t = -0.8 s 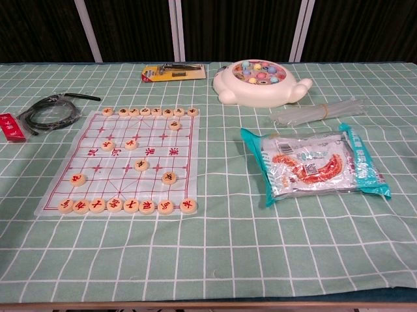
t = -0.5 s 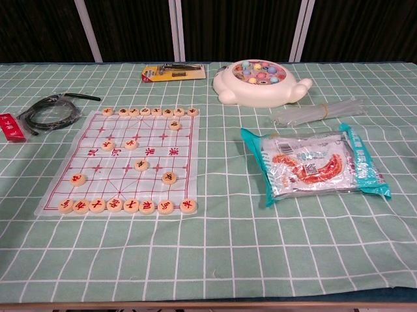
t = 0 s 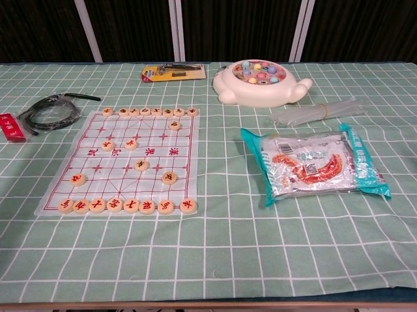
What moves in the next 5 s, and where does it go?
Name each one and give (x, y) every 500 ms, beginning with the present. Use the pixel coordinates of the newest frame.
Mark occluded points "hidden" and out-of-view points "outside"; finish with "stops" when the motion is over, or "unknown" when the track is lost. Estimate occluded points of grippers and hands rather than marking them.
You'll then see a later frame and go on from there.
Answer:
robot's left hand: outside outside outside outside (13, 80) (44, 83) (67, 91) (83, 101) (91, 106) (97, 110) (98, 110)

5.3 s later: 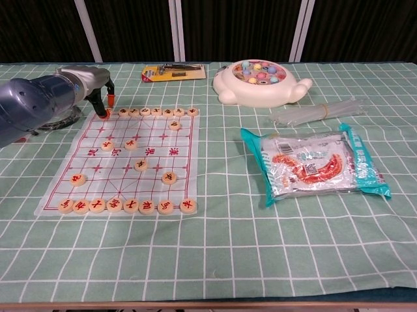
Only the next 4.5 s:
round wooden chess piece with red character: (108, 112) (108, 112) (107, 112) (113, 103) (121, 103) (123, 105) stops
robot's left hand: (99, 111) (99, 113) (98, 112) (105, 98) (111, 103) (114, 104) (115, 106) (114, 110) (120, 97) (91, 59)

